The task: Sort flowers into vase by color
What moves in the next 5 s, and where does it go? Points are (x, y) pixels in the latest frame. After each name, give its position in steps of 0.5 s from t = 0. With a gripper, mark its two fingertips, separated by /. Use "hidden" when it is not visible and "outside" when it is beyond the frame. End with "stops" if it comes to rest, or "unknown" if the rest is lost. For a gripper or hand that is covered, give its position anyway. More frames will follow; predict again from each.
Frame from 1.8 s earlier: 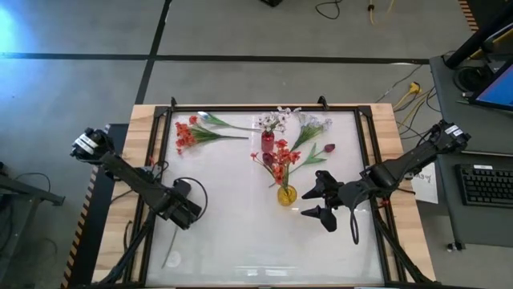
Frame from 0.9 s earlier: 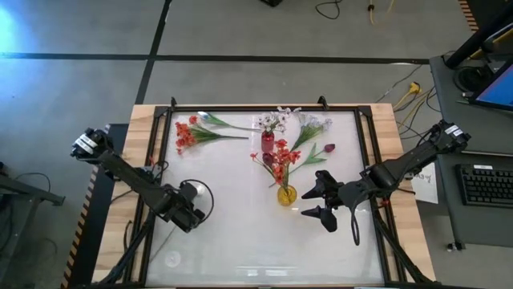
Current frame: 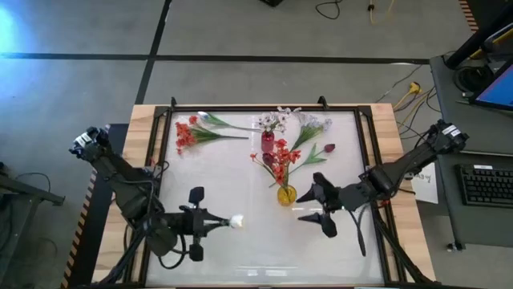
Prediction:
white tulip: (221, 225) (239, 222) (249, 222) (251, 226) (266, 213) (279, 159) (291, 105) (300, 64) (291, 72) (282, 81) (280, 82)
robot's left gripper: (229, 221)/(229, 221) (248, 219)/(248, 219) (256, 222)/(256, 222) (257, 222)/(257, 224) (245, 208)/(246, 225) (233, 189)/(237, 204) (229, 190)/(230, 199) (232, 182)/(231, 185) (232, 171)/(233, 173) stops
robot's right gripper: (298, 220)/(296, 205) (279, 236)/(275, 220) (252, 230)/(251, 213) (249, 221)/(249, 220) (259, 214)/(259, 213) (281, 138)/(282, 137) (288, 79)/(288, 78) (291, 73)/(291, 73) (278, 87)/(278, 87) (274, 93)/(274, 93) (274, 92)/(274, 91)

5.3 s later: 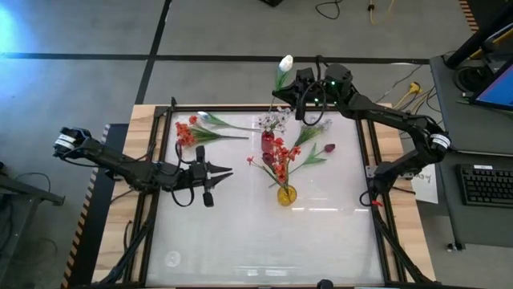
white tulip: (280, 81) (278, 86) (276, 88) (275, 89) (274, 90) (273, 88) (272, 89) (272, 92) (269, 96) stops
robot's right gripper: (273, 93)/(273, 92) (273, 98)/(273, 97) (273, 99)/(273, 99) (270, 102)/(270, 102) (270, 104)/(270, 104) (269, 97)/(269, 96) (269, 100)/(269, 99) (269, 103)/(269, 103) (267, 105)/(267, 105) stops

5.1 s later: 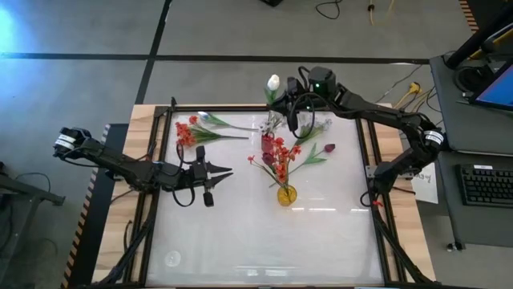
white tulip: (270, 98) (269, 100) (270, 100) (267, 106) (265, 110) (265, 111) (266, 113) stops
robot's left gripper: (232, 170)/(233, 172) (232, 170)/(233, 172) (232, 170)/(233, 172) (232, 170)/(233, 173) (232, 171)/(233, 173) (232, 171)/(233, 173) (232, 171)/(233, 173) (232, 171)/(233, 173) (232, 171)/(233, 173) (232, 171)/(233, 173) (244, 171)/(246, 178)
robot's right gripper: (267, 107)/(267, 107) (267, 108)/(267, 108) (267, 108)/(267, 108) (266, 113)/(266, 112) (263, 117)/(263, 117) (265, 118)/(266, 112) (265, 113)/(265, 110) stops

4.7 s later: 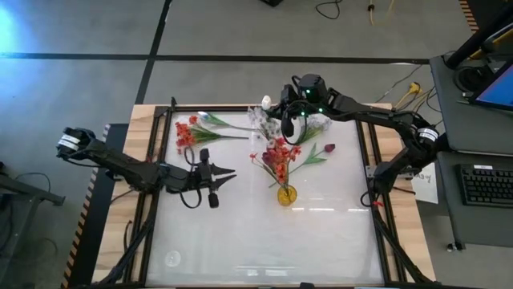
robot's left gripper: (235, 172)/(236, 175) (249, 169)/(253, 180) (252, 155)/(259, 167) (263, 149)/(270, 161) (269, 146)/(276, 158) (272, 143)/(279, 154) (268, 140)/(273, 146) stops

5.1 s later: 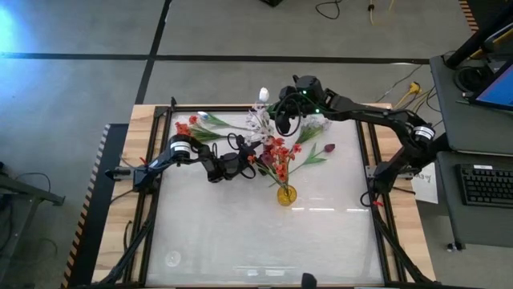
robot's right gripper: (266, 116)/(268, 110) (265, 118)/(268, 109) (264, 118)/(266, 114) (264, 119)/(264, 119) (264, 122)/(264, 121) (263, 121)/(266, 114) (263, 116)/(265, 108) (264, 113)/(266, 107) (265, 112)/(265, 112) (266, 118)/(266, 118) (264, 123)/(264, 122)

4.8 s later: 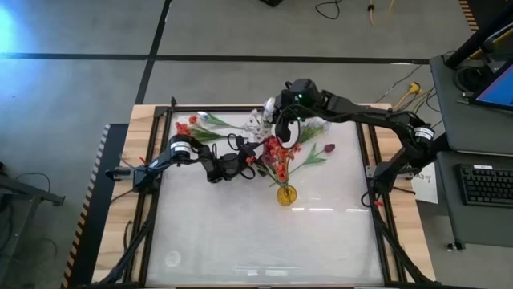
robot's right gripper: (264, 121)/(264, 121) (265, 123)/(265, 123) (264, 121)/(264, 121) (262, 115)/(262, 115) (265, 120)/(265, 120) (265, 120)/(265, 120) (264, 124)/(266, 117) (265, 126)/(269, 115) (265, 123)/(270, 112) (271, 126)/(277, 115) (268, 127)/(274, 117)

